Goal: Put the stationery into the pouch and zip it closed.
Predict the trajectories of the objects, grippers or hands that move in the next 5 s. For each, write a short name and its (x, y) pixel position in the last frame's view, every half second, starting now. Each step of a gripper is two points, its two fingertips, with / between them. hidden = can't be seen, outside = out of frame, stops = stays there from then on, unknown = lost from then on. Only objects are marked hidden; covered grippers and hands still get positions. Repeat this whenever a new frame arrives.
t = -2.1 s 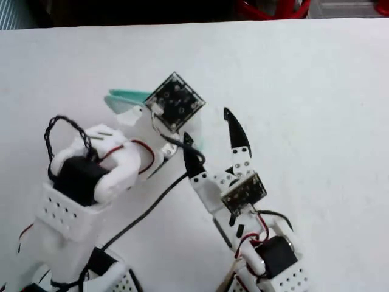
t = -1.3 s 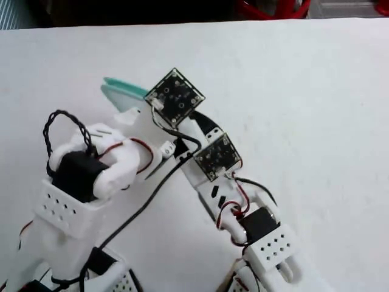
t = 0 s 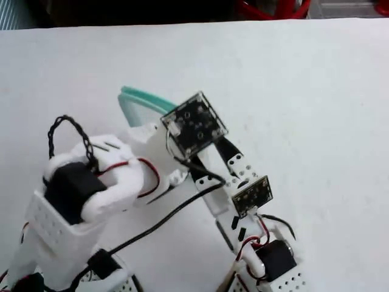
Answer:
translucent pouch with teal trim: (166, 136) (165, 141) (170, 139) (169, 136) (164, 133) (156, 128) (160, 127) (167, 134) stops
left gripper: (190, 124)/(196, 128) (201, 137)/(206, 141) (208, 136)/(213, 140) (200, 124)/(205, 129) (190, 115)/(195, 119) (183, 108)/(190, 114) (182, 110)/(195, 120) (182, 117)/(205, 135) (180, 123)/(203, 142) (179, 129)/(200, 148) (180, 131)/(200, 153)
right gripper: (188, 139)/(207, 131) (195, 138)/(211, 129) (201, 135)/(216, 126) (200, 135)/(215, 126) (204, 137)/(227, 125) (215, 137)/(251, 121) (213, 135)/(247, 124) (224, 128)/(258, 120) (209, 130)/(239, 119) (194, 132)/(221, 118) (186, 135)/(212, 121)

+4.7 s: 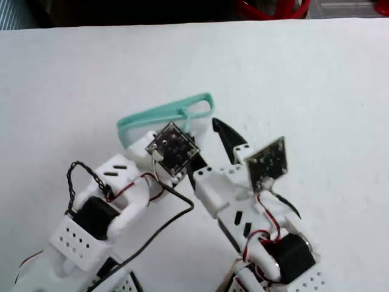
translucent pouch with teal trim: (167, 134) (167, 134) (167, 135) (166, 134) (162, 137) (163, 134) (167, 131) (170, 128) (173, 126) (173, 125) (175, 123)
left gripper: (178, 131)/(199, 151) (181, 131)/(201, 155) (182, 133)/(202, 155) (182, 131)/(201, 155) (176, 135)/(197, 159) (174, 136)/(196, 162) (173, 140)/(196, 167) (172, 143)/(197, 172) (155, 140)/(185, 164) (125, 127)/(162, 143) (143, 122)/(170, 132)
right gripper: (188, 133)/(214, 118) (184, 137)/(211, 123) (178, 141)/(202, 125) (179, 136)/(206, 121) (173, 136)/(199, 119) (173, 130)/(199, 114) (179, 124)/(199, 114) (184, 118)/(199, 114) (188, 113)/(200, 113) stops

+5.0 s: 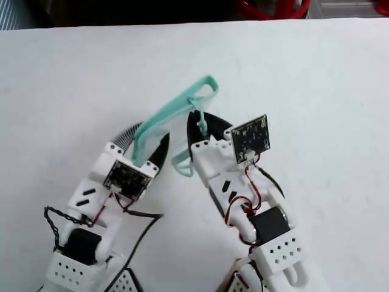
translucent pouch with teal trim: (175, 123) (179, 122) (179, 123) (177, 119) (174, 115) (170, 112) (166, 109) (164, 117) (163, 118) (114, 95) (118, 86)
left gripper: (143, 122)/(170, 132) (153, 130)/(165, 133) (153, 135)/(164, 137) (151, 135)/(163, 136) (150, 133)/(161, 134) (148, 131)/(159, 132) (145, 127)/(155, 129) (137, 133)/(148, 134) (137, 134)/(148, 136) (101, 115)/(110, 116) (106, 88)/(114, 90)
right gripper: (190, 111)/(200, 111) (190, 111)/(200, 110) (215, 91)/(225, 89) (224, 69)/(233, 68) (218, 54)/(227, 53) (208, 43)/(217, 41) (195, 33)/(204, 31) (303, 36)/(310, 34) (346, 58)/(354, 56) (333, 53)/(341, 51) (312, 96)/(319, 94)

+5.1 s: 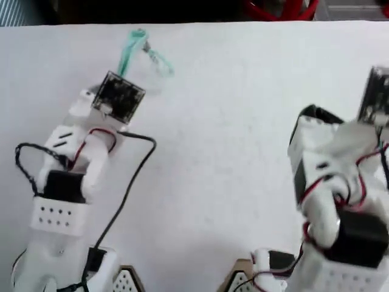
translucent pouch with teal trim: (122, 85) (151, 120) (164, 135) (171, 144) (175, 152) (179, 159) (183, 158) stops
left gripper: (109, 82)/(117, 85) (176, 119)/(181, 129) (188, 130)/(203, 146) (152, 130)/(170, 144) (104, 127)/(123, 139) (72, 124)/(90, 132) (103, 118)/(116, 124) (113, 120)/(131, 126) (94, 134)/(129, 144) (75, 148)/(127, 161) (54, 153)/(110, 156)
right gripper: (307, 108)/(314, 105) (295, 144)/(301, 145) (293, 144)/(299, 145) (278, 148)/(284, 150) (259, 154)/(265, 155) (244, 160)/(250, 161) (245, 164)/(251, 165) (251, 169)/(267, 168) (266, 172)/(306, 170) (281, 175)/(346, 171) (296, 196)/(378, 198)

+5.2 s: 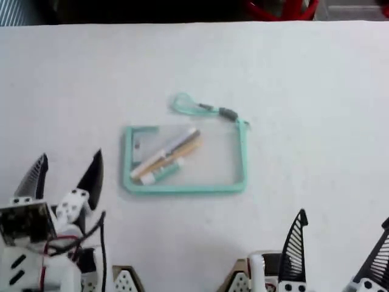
left gripper: (45, 153)/(100, 148) (61, 158)/(110, 154) (77, 163)/(119, 160) (92, 169)/(129, 165) (96, 178)/(124, 177) (100, 188)/(118, 188) (103, 198)/(113, 199) stops
right gripper: (303, 209)/(388, 215) (288, 196)/(361, 203) (273, 184)/(333, 190) (258, 172)/(305, 177) (254, 181)/(287, 185) (249, 191)/(269, 192) (244, 200)/(252, 200) stops

